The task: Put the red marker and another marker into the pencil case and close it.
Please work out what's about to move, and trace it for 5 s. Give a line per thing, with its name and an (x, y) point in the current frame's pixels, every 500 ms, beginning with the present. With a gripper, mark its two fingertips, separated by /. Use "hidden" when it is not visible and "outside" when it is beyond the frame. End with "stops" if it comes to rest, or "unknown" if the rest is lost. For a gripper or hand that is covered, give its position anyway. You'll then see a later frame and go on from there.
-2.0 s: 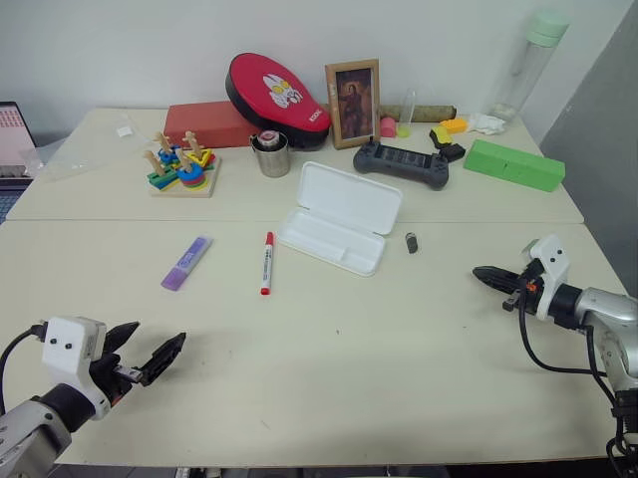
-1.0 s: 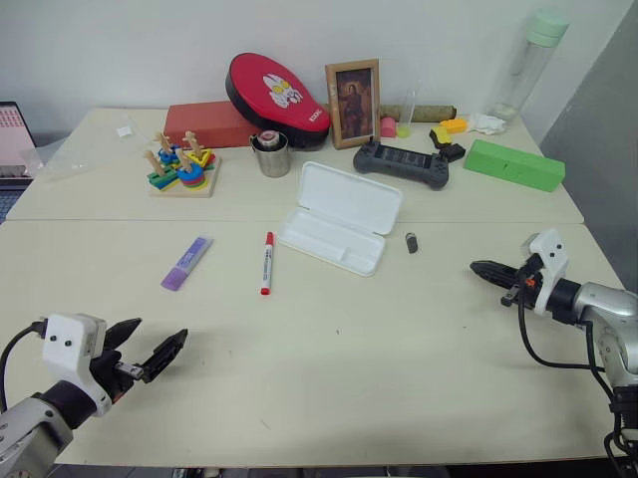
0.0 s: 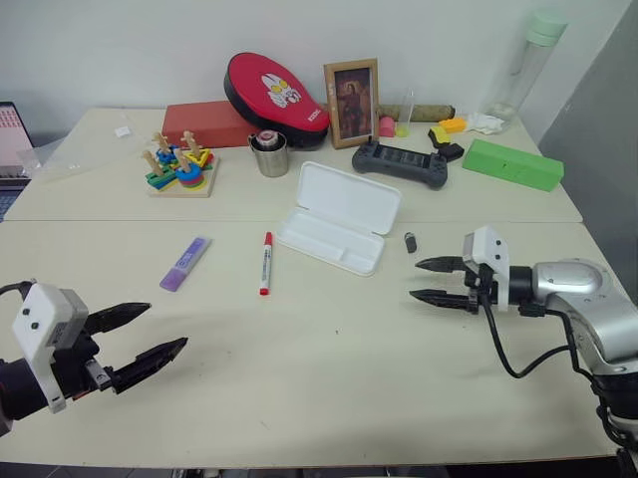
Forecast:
white plastic pencil case: (340, 218) (340, 218) (340, 218) (337, 219) (340, 222) (345, 246) (338, 269) (333, 277) (328, 291) (324, 306) (324, 307)
left gripper: (152, 305)/(187, 339) (161, 296)/(197, 330) (162, 294)/(199, 328) (164, 289)/(203, 322) (165, 285)/(205, 318) (167, 284)/(207, 315) (173, 284)/(211, 316) (171, 282)/(208, 315) (170, 279)/(205, 314) (169, 276)/(203, 312) (171, 272)/(204, 308)
right gripper: (415, 265)/(409, 293) (365, 246)/(355, 285) (358, 259)/(347, 294) (356, 259)/(349, 284) (357, 267)/(353, 279) (372, 293)/(370, 302) (374, 319)/(373, 329) (371, 327)/(371, 339) (367, 337)/(369, 358) (363, 347)/(368, 377) (366, 325)/(373, 372)

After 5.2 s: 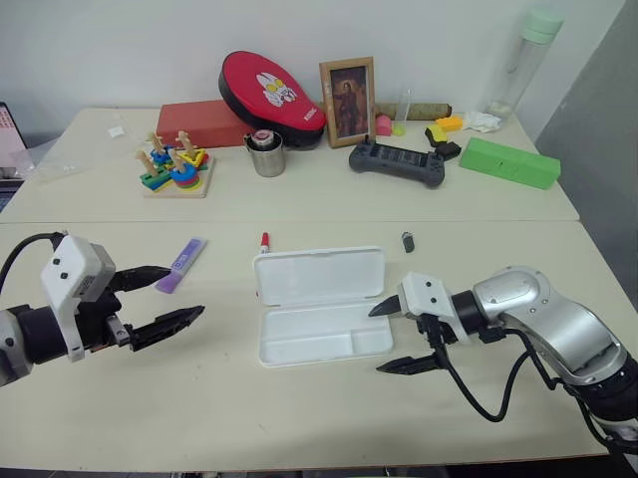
red and white marker: (266, 263) (266, 263) (266, 263) (266, 263) (265, 263) (250, 264) (234, 265) (237, 265) (240, 266) (233, 267) (226, 264)
left gripper: (171, 270)/(205, 307) (174, 268)/(209, 303) (182, 257)/(218, 287) (210, 233)/(246, 257) (241, 234)/(271, 255) (234, 247)/(263, 265) (227, 253)/(260, 267) (228, 257)/(260, 268) (231, 259)/(254, 267) (233, 260)/(243, 264) (228, 258)/(238, 262)
right gripper: (368, 315)/(376, 368) (371, 279)/(375, 334) (374, 240)/(374, 295) (378, 225)/(377, 279) (375, 227)/(374, 282) (374, 229)/(372, 284) (374, 229)/(372, 284) (374, 229)/(373, 284) (374, 229)/(373, 284) (374, 229)/(373, 285) (381, 235)/(382, 292)

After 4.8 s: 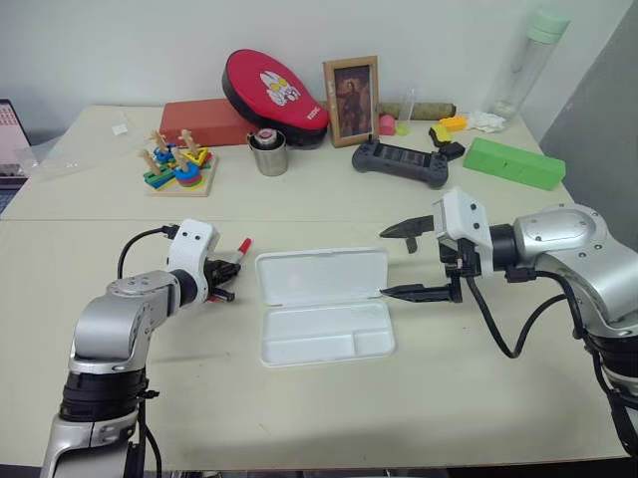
red and white marker: (229, 270) (220, 251) (288, 231) (327, 298) (329, 309) (332, 318) stops
left gripper: (231, 263)/(241, 267) (221, 248)/(230, 251) (297, 220)/(306, 232) (331, 287)/(338, 301) (333, 299)/(340, 314) (340, 299)/(344, 327) (316, 253)/(331, 294) (249, 215)/(279, 246) (176, 229)/(215, 245) (169, 241)/(204, 252) (180, 252)/(209, 261)
right gripper: (379, 235)/(380, 291) (384, 236)/(388, 294) (390, 235)/(394, 292) (396, 237)/(400, 293) (396, 236)/(399, 291) (396, 236)/(398, 292) (396, 237)/(399, 293) (390, 227)/(391, 284) (373, 206)/(369, 259) (372, 204)/(367, 257) (376, 209)/(372, 262)

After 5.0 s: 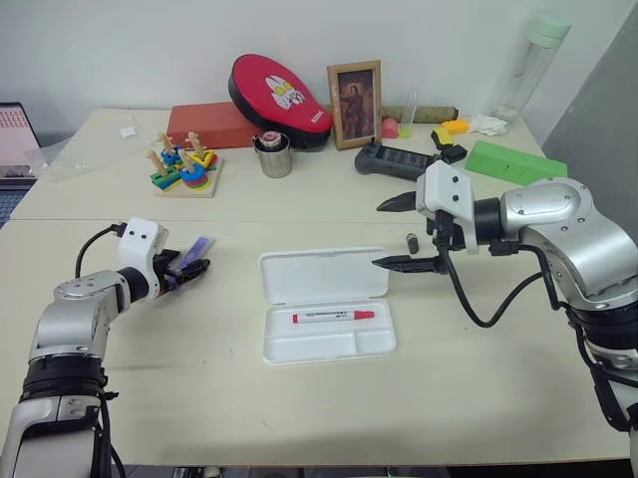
purple marker: (188, 263) (187, 249) (186, 236) (239, 256) (295, 316) (291, 353) (300, 344) (306, 345) stops
left gripper: (180, 252)/(209, 261) (182, 240)/(206, 247) (184, 228)/(202, 233) (239, 248)/(253, 262) (298, 306)/(307, 330) (303, 343)/(307, 367) (313, 333)/(316, 356) (316, 319)/(319, 355) (315, 304)/(320, 357) (318, 301)/(323, 356) (305, 271)/(315, 328)
right gripper: (376, 209)/(372, 262) (376, 212)/(372, 265) (376, 215)/(373, 268) (386, 229)/(389, 284) (398, 245)/(408, 303) (394, 255)/(407, 316) (392, 254)/(405, 315) (390, 252)/(402, 312) (390, 248)/(400, 309) (388, 245)/(398, 305) (392, 243)/(400, 301)

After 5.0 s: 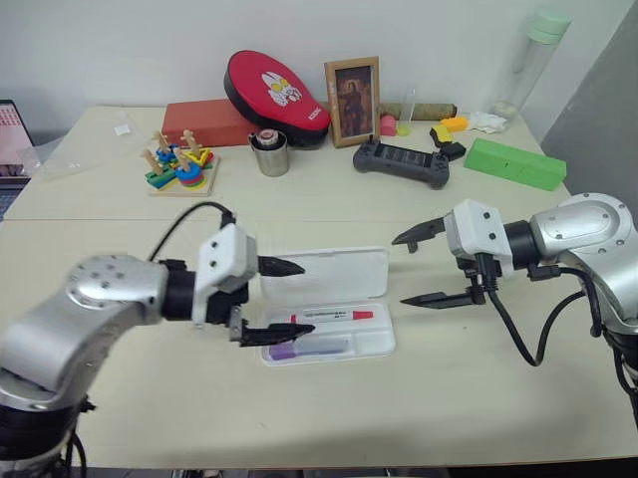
small dark gray eraser: (411, 242) (411, 242) (411, 242) (408, 242) (409, 240) (415, 241) (426, 252) (413, 277) (376, 303) (368, 324) (364, 332)
left gripper: (305, 271)/(315, 328) (311, 227)/(324, 289) (318, 184)/(332, 250) (309, 217)/(312, 280) (306, 212)/(308, 272) (308, 208)/(312, 267) (307, 209)/(312, 268) (304, 205)/(310, 266) (299, 204)/(306, 264) stops
right gripper: (392, 243)/(400, 301) (403, 237)/(401, 284) (414, 231)/(402, 267) (418, 227)/(400, 256) (415, 228)/(400, 249) (415, 237)/(408, 248) (427, 248)/(422, 256) (414, 273)/(412, 281) (377, 298)/(375, 307) (369, 319)/(367, 328) (364, 328)/(362, 337)

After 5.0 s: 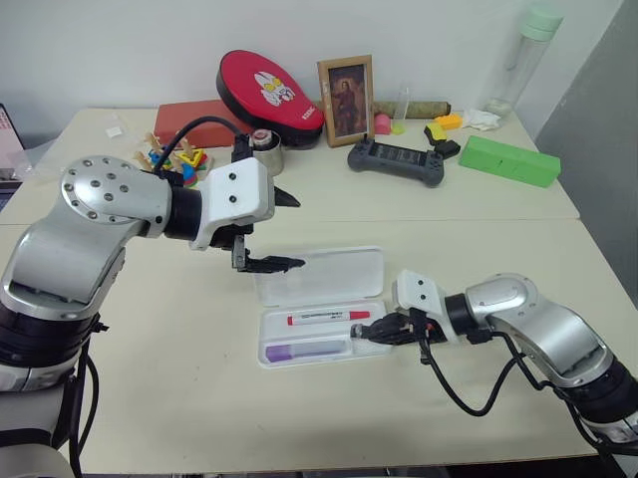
left gripper: (300, 204)/(305, 262) (300, 204)/(305, 262) (301, 203)/(306, 261) (297, 180)/(312, 237) (257, 192)/(278, 242) (238, 204)/(261, 247) (223, 196)/(250, 237) (223, 198)/(247, 232) (238, 211)/(251, 231) (260, 225)/(266, 237) (270, 232)/(275, 243)
right gripper: (364, 328)/(362, 337) (366, 328)/(364, 337) (373, 319)/(375, 356) (378, 278)/(378, 321) (394, 238)/(390, 280) (394, 232)/(390, 258) (393, 234)/(392, 244) (393, 235)/(393, 239) (393, 236)/(393, 240) stops

